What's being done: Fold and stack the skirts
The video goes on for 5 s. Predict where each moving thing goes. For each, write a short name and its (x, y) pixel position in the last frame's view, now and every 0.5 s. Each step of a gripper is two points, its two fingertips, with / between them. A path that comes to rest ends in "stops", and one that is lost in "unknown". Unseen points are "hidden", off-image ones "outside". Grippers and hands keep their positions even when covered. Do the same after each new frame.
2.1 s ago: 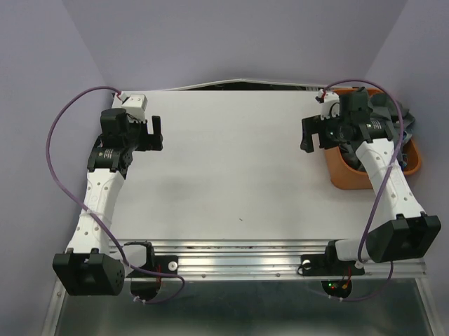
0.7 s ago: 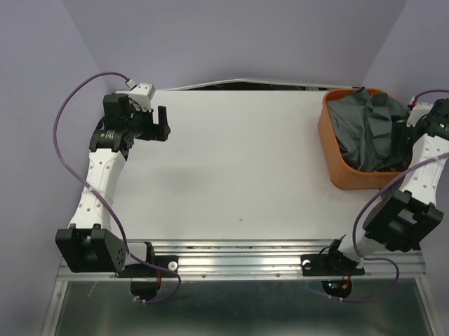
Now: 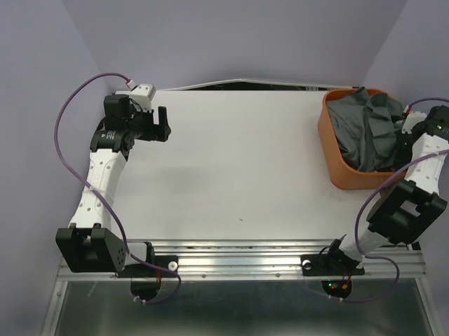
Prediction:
grey pleated skirt: (368, 130) (374, 125) (385, 96) (352, 80) (315, 118) (278, 154) (257, 175) (257, 175) (252, 175) (240, 176) (227, 177)
robot's left gripper: (149, 126)/(171, 130) (149, 126)/(171, 129) (148, 118)/(170, 121) (153, 107)/(174, 111) (159, 99)/(179, 107) (162, 119)/(180, 127) (177, 135)/(192, 151) (228, 153)/(236, 169) (233, 170)/(233, 170) (207, 170)/(207, 170) (176, 172)/(176, 172)
robot's right gripper: (396, 161)/(398, 161) (426, 103)/(426, 103) (445, 13)/(445, 13) outside outside (236, 102)/(236, 102) (209, 122)/(226, 115) (271, 164)/(287, 156) (267, 181)/(280, 173) (268, 174)/(268, 174) (249, 165)/(249, 165)

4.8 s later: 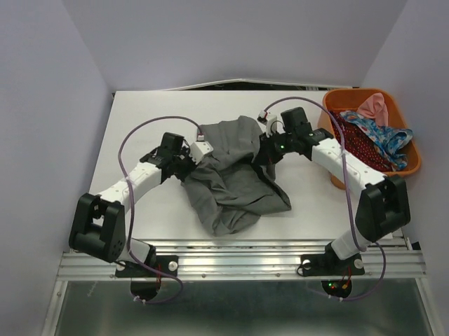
grey pleated skirt: (234, 176) (220, 178) (221, 178) (221, 179) (222, 179) (220, 176) (219, 172) (210, 173) (205, 172) (205, 166) (211, 150)
robot's left gripper: (190, 171)/(190, 171) (167, 174)/(167, 174) (198, 144)/(207, 166) (235, 168)/(240, 184) (239, 177)/(240, 185) (239, 177)/(239, 177) (212, 132)/(212, 132) (204, 137)/(204, 137) (203, 136)/(203, 136) (189, 125)/(189, 125) (173, 107)/(173, 107)
robot's right gripper: (255, 163)/(255, 163) (268, 165)/(268, 165) (268, 178)/(268, 178) (270, 182)/(270, 182) (271, 183)/(272, 184) (269, 184)/(277, 187) (277, 179)/(290, 178) (279, 179)/(292, 168) (264, 181)/(275, 168) (270, 156)/(270, 156) (280, 115)/(280, 115)

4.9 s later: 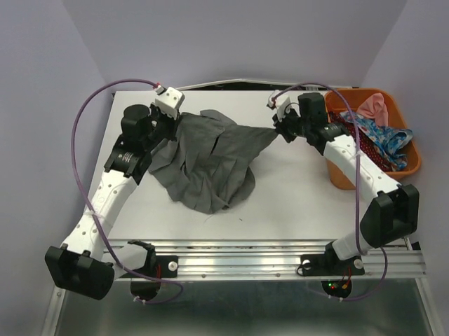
grey pleated skirt: (208, 158) (221, 117) (171, 158) (161, 199) (193, 174) (195, 181) (193, 183) (194, 183) (198, 182) (201, 180) (201, 179)
robot's left gripper: (180, 115)/(180, 115) (161, 77)/(161, 77) (144, 110)/(144, 110) (177, 149)/(177, 149) (184, 132)/(184, 132) (189, 162)/(189, 162) (183, 185)/(183, 185) (181, 185)/(181, 185) (179, 182)/(179, 182) (180, 179)/(180, 179) (180, 177)/(180, 177)
robot's right gripper: (278, 128)/(278, 128) (294, 55)/(294, 55) (313, 95)/(313, 95) (261, 174)/(271, 161) (249, 180)/(257, 165) (244, 174)/(252, 156) (253, 182)/(256, 162) (246, 189)/(243, 168) (251, 190)/(246, 170) (260, 184)/(258, 163) (257, 189)/(255, 168)

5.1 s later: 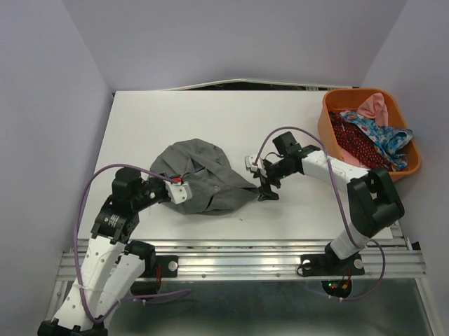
grey pleated skirt: (201, 179) (199, 178) (198, 179) (199, 178) (207, 160) (213, 165) (217, 167) (215, 165) (212, 140) (210, 124) (213, 127)
robot's left gripper: (180, 176)/(180, 176) (182, 178)/(182, 178) (186, 171)/(191, 191) (194, 194)/(195, 200) (184, 141)/(184, 141) (184, 158)/(184, 158) (194, 165)/(194, 165) (194, 159)/(194, 159) (182, 143)/(182, 143) (178, 104)/(178, 104) (179, 103)/(179, 103)
robot's right gripper: (257, 199)/(254, 178) (249, 190)/(249, 185) (249, 184)/(249, 184) (251, 180)/(251, 180) (259, 144)/(259, 144) (275, 194)/(276, 178) (267, 198)/(270, 177) (254, 212)/(257, 190) (256, 171)/(256, 171) (276, 80)/(276, 80) (268, 88)/(268, 88)

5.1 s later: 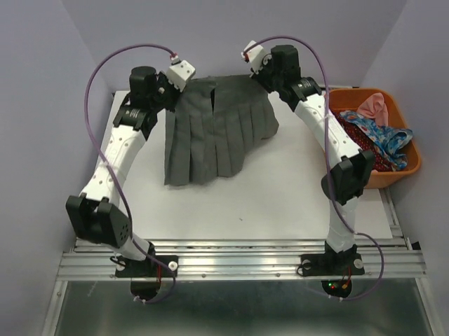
grey pleated skirt: (214, 127) (212, 78) (216, 107) (221, 136) (225, 162) (218, 168) (220, 169) (227, 177) (227, 191) (230, 197) (230, 197)
robot's left gripper: (178, 91)/(178, 91) (173, 66)/(173, 66) (171, 165)/(180, 185) (172, 151)/(182, 164) (185, 156)/(191, 158) (193, 117)/(202, 121) (182, 129)/(194, 141) (187, 163)/(197, 172) (204, 156)/(211, 163) (202, 140)/(209, 151) (190, 133)/(197, 144)
robot's right gripper: (267, 74)/(267, 74) (268, 59)/(268, 59) (279, 189)/(286, 167) (259, 159)/(269, 143) (262, 175)/(267, 166) (230, 212)/(235, 201) (249, 155)/(257, 146) (257, 176)/(262, 169) (248, 205)/(251, 198) (258, 130)/(268, 116) (255, 142)/(262, 126)

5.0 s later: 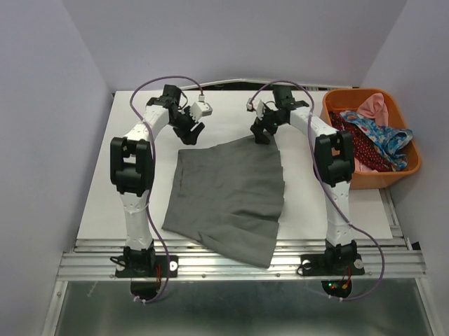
grey pleated skirt: (230, 197) (239, 187) (246, 173) (241, 162) (243, 180) (241, 178) (235, 161) (238, 164) (240, 168) (231, 158) (222, 149)
robot's left gripper: (190, 134)/(197, 144) (189, 147)/(192, 151) (192, 140)/(192, 140) (187, 133)/(187, 133) (184, 173)/(184, 173) (194, 189)/(194, 189) (186, 154)/(186, 154) (189, 169)/(189, 169) (195, 191)/(195, 191) (195, 175)/(202, 186) (202, 164)/(209, 171)
robot's right gripper: (255, 142)/(262, 126) (258, 135)/(258, 135) (257, 114)/(257, 114) (263, 93)/(263, 93) (273, 161)/(273, 161) (272, 181)/(272, 181) (263, 150)/(263, 150) (274, 167)/(274, 167) (269, 164)/(269, 164) (257, 138)/(271, 125) (246, 159)/(259, 160)

